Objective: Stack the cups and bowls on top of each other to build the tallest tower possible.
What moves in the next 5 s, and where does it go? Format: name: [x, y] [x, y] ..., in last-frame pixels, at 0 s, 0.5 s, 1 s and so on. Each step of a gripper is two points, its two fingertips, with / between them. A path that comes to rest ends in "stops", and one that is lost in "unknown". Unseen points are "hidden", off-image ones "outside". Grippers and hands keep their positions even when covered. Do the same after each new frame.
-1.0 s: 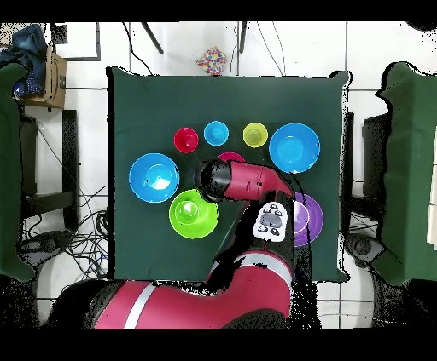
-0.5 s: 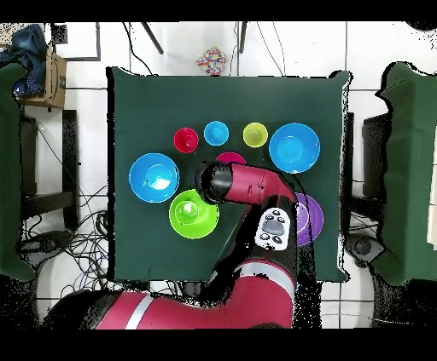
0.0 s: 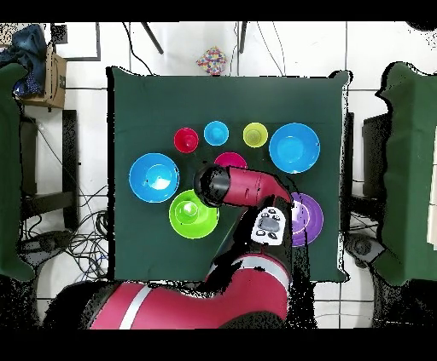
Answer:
gripper: [231, 185]/[239, 194] [230, 190]/[238, 200] [229, 193]/[237, 202] [234, 191]/[243, 201] [244, 175]/[252, 186] [246, 178]/[253, 189] [246, 178]/[253, 190] [240, 173]/[248, 183] [233, 163]/[242, 174] [227, 146]/[235, 157] [225, 146]/[233, 156]

